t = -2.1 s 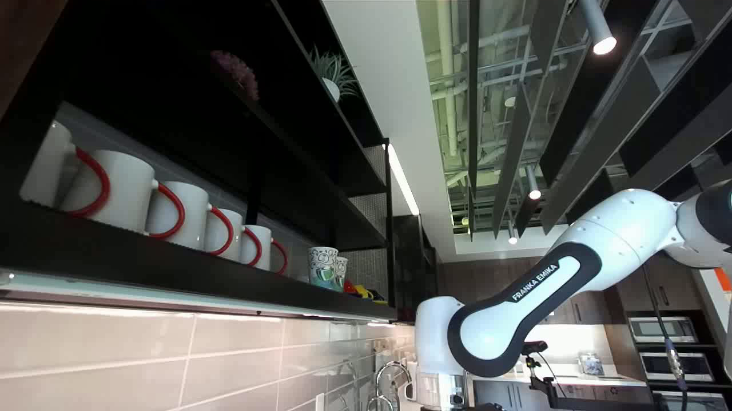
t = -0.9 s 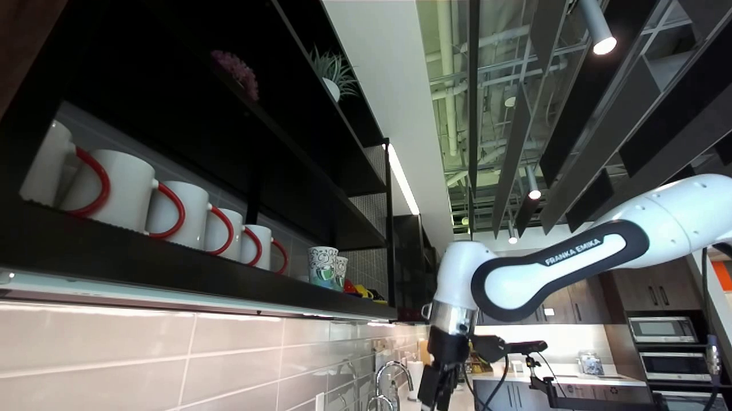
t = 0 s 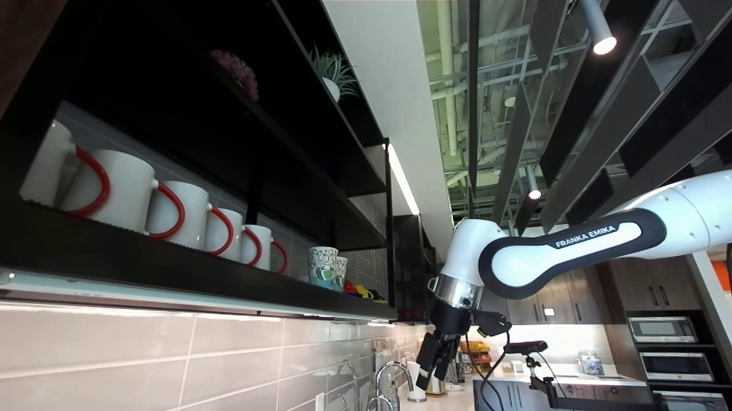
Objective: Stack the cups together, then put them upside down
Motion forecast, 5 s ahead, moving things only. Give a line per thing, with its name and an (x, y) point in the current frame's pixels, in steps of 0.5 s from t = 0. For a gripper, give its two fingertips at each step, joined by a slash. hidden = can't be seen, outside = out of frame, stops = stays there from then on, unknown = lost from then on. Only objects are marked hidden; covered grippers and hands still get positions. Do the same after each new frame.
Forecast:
gripper: (438, 377)/(422, 387) (433, 306)/(411, 303) (409, 263)/(386, 253) (399, 260)/(376, 251) (406, 257)/(383, 247) (403, 261)/(380, 250) (387, 259)/(366, 247) (373, 263)/(352, 252) (362, 270)/(342, 260) (351, 271)/(339, 264) (348, 258)/(346, 258)

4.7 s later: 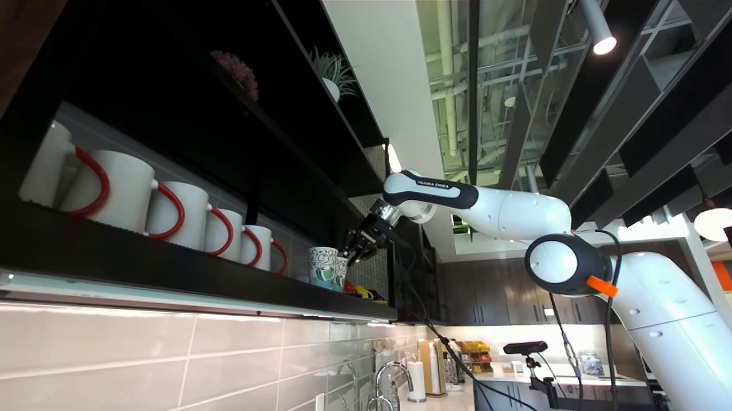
patterned paper cup: (336, 274) (336, 267) (334, 249) (328, 228) (328, 226) (330, 237) (327, 255) (325, 264) stops
gripper: (349, 266)/(342, 262) (349, 251)/(348, 251) (350, 238)/(350, 237) (344, 219)/(344, 218) (345, 217)/(345, 216) (346, 230)/(346, 229) (347, 242)/(341, 236) (354, 239)/(340, 224) (368, 246)/(357, 233) (372, 254)/(365, 243) (369, 273)/(355, 257)

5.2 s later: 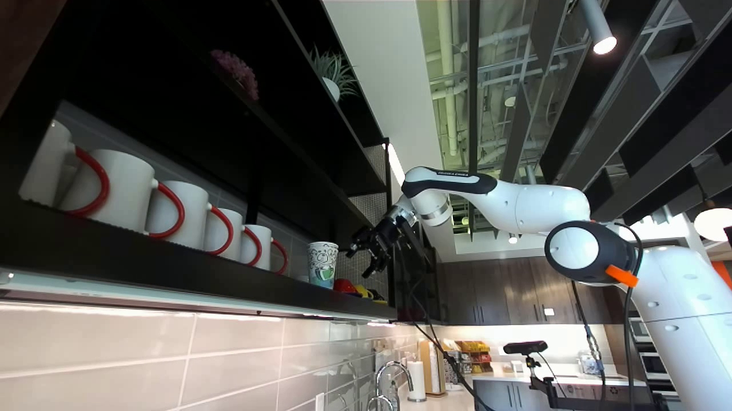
gripper: (364, 278)/(349, 260) (365, 286)/(351, 269) (351, 292)/(342, 283) (347, 292)/(341, 284) (338, 288)/(336, 286) (333, 287)/(333, 283) (326, 291)/(327, 287) (323, 293)/(323, 290) (325, 287)/(323, 290) (334, 278)/(334, 288) (345, 263)/(348, 277)

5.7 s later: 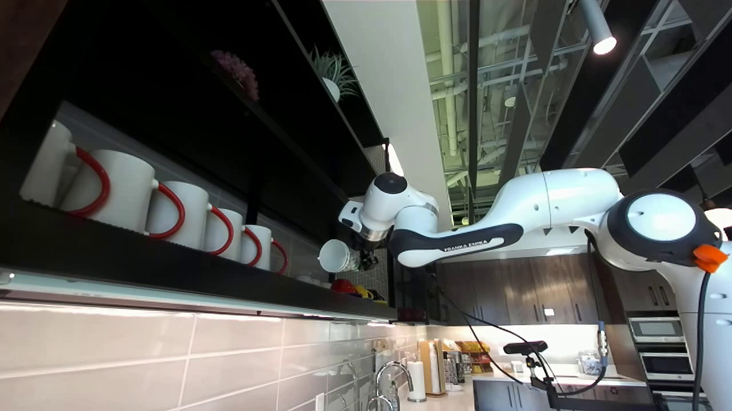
patterned paper cup: (340, 257) (337, 257) (334, 259) (328, 266) (322, 271) (318, 270) (317, 267) stops
paper cup with green and blue print: (342, 258) (338, 257) (335, 258) (329, 264) (323, 268) (319, 267) (317, 265) stops
gripper: (354, 250)/(360, 266) (350, 247)/(358, 263) (341, 239)/(352, 254) (334, 243)/(346, 257) (323, 243)/(337, 254) (316, 240)/(331, 251) (312, 244)/(327, 253) (313, 241)/(328, 251) (311, 239)/(334, 253) (314, 235)/(336, 251) (322, 228)/(342, 249)

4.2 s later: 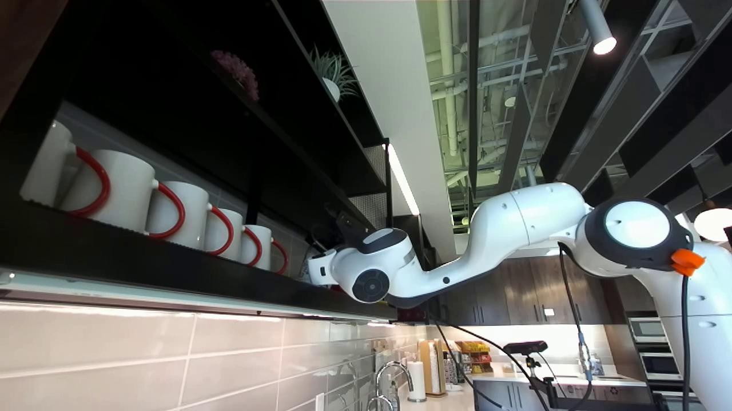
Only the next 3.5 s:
gripper: (312, 238)/(335, 252) (316, 233)/(338, 251) (327, 226)/(345, 248) (337, 229)/(352, 255) (355, 235)/(363, 262) (361, 251)/(365, 275) (354, 263)/(354, 281) (361, 264)/(359, 275)

